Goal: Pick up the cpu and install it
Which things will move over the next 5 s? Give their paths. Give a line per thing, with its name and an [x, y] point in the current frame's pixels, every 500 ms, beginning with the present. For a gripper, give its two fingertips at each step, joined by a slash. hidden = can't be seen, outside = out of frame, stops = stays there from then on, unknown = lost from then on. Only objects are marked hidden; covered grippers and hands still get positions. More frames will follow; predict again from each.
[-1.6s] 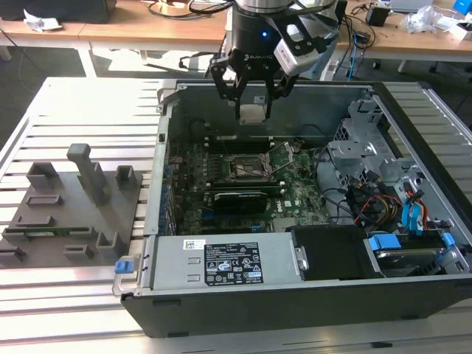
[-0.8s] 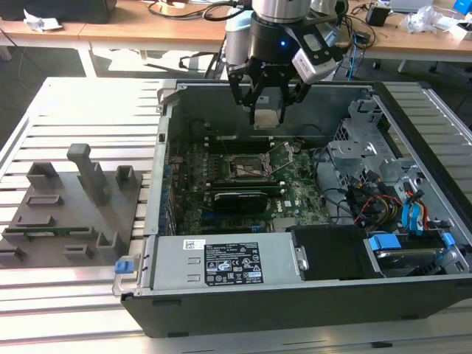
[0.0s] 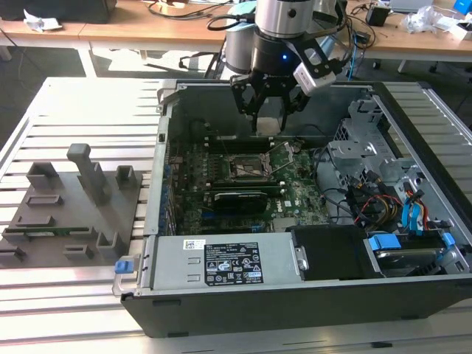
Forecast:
gripper: [279, 129]/[255, 131] [278, 133]/[254, 134] [278, 134]/[254, 135] [277, 134]/[254, 135] [277, 134]/[254, 135] [278, 135]/[254, 135] [277, 136]/[253, 135] stops

